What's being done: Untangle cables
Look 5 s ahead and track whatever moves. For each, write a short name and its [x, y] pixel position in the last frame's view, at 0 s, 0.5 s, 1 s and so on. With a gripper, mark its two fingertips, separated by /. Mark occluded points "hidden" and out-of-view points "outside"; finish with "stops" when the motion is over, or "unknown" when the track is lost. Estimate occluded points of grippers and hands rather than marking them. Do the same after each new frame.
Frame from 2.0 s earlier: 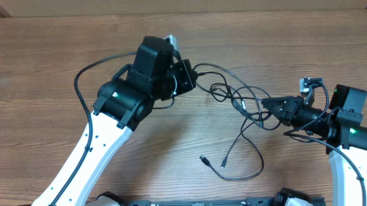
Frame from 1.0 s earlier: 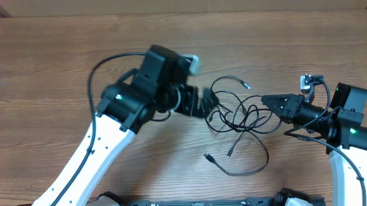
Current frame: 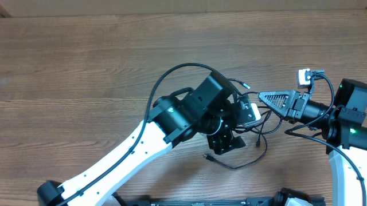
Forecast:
black cable with small silver plugs: [235, 106] [235, 107] [235, 108] [229, 109] [216, 110] [204, 106] [195, 109] [185, 110] [185, 116] [188, 133] [188, 133]
black cable with dark USB plug: [245, 133] [245, 133] [245, 132] [245, 135] [242, 139] [236, 136] [221, 146] stops
black cable with shiny USB plug: [243, 119] [243, 119] [243, 119] [237, 118] [220, 110] [192, 94] [169, 103] [148, 92] [181, 92] [179, 135] [179, 135]
robot's left gripper: [236, 121]/[243, 146] [246, 129]/[249, 140] [249, 134]/[249, 134] [249, 128]/[249, 128] [221, 100]/[221, 100] [177, 79]/[177, 79] [166, 77]/[166, 77] [142, 62]/[142, 62] [161, 68]/[161, 68] [153, 72]/[178, 75] [119, 92]/[156, 85]
robot's right gripper: [259, 97]/[259, 97] [259, 96]/[259, 96] [259, 96]/[259, 96] [261, 96]/[261, 96] [263, 99]/[263, 99] [264, 99]/[264, 99] [263, 100]/[263, 100] [265, 101]/[266, 102] [262, 102]/[269, 109] [258, 106]/[271, 116] [245, 113]/[260, 120]

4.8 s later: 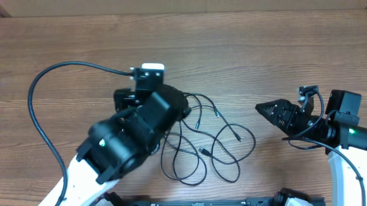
black cable with small silver plugs: [188, 133] [188, 133] [188, 133] [188, 133] [189, 132] [186, 126] [206, 96] [252, 70] [304, 85] [336, 132] [359, 158]
black cable with shiny USB plug: [179, 135] [179, 135] [179, 135] [179, 135] [179, 135] [177, 132] [175, 123] [176, 119] [178, 123] [182, 123] [183, 122]
robot's left gripper: [131, 91]/[169, 91] [110, 90]/[144, 83] [115, 92]/[146, 85] [99, 92]/[130, 82] stops
robot's right gripper: [257, 109]/[270, 118] [216, 128]/[233, 127] [175, 160]/[194, 156] [168, 158]/[187, 154] [173, 160]/[176, 159] [172, 157]/[172, 157] [195, 76]/[195, 76] [284, 19]/[284, 19] outside outside outside

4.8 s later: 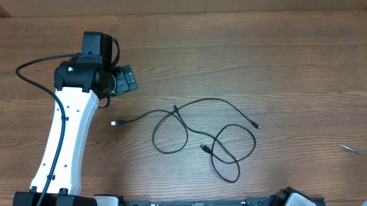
black cable with small silver plugs: [358, 152] [360, 167] [364, 139] [361, 131] [353, 129] [334, 121] [334, 121] [333, 122] [333, 122] [334, 125] [345, 104]
robot's right gripper: outside outside outside outside outside outside [344, 78]/[353, 106] [309, 87]/[323, 111] [308, 99]/[317, 117] [318, 109]/[318, 109] [361, 90]/[361, 90]

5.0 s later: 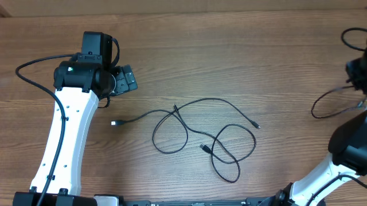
black cable with small silver plugs: [345, 104] [350, 120] [355, 136] [358, 142] stops
black cable with dark USB plug: [220, 145] [220, 145] [220, 145] [220, 145] [220, 145] [220, 145] [220, 145] [220, 145] [220, 145] [220, 131] [220, 108]
robot's right gripper: [361, 90]/[361, 90] outside outside outside outside [296, 70]/[320, 85] [237, 100]/[264, 105] [215, 140]/[242, 137] [203, 149]/[228, 143] [206, 143]/[206, 143] [210, 111]/[210, 111]

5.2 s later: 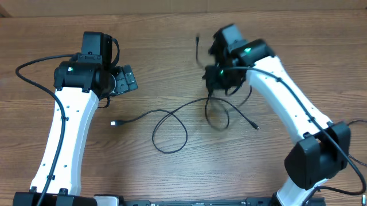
black cable with dark USB plug: [221, 90] [287, 57] [350, 76] [346, 85] [344, 89] stops
robot's right gripper: [211, 82]/[211, 82] [289, 38]/[289, 38] outside outside [336, 59]/[351, 84] [261, 72]/[284, 82] [207, 92]/[228, 81] [176, 124]/[189, 104] [162, 128]/[172, 105] [163, 130]/[172, 108] [170, 117]/[172, 113]

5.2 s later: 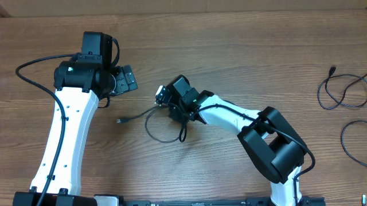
black cable with shiny USB plug: [181, 118] [226, 93] [233, 82] [233, 82] [233, 82] [233, 82] [233, 82] [233, 82] [234, 82] [236, 81] [240, 82]
robot's right gripper: [176, 108]/[177, 106] [229, 71]/[232, 69] [296, 34]/[304, 35] [239, 58]/[259, 59] [204, 71]/[224, 72] [199, 72]/[219, 73] [203, 69]/[220, 71] [207, 74]/[217, 75] [209, 78]/[213, 78] [234, 56]/[234, 56] outside

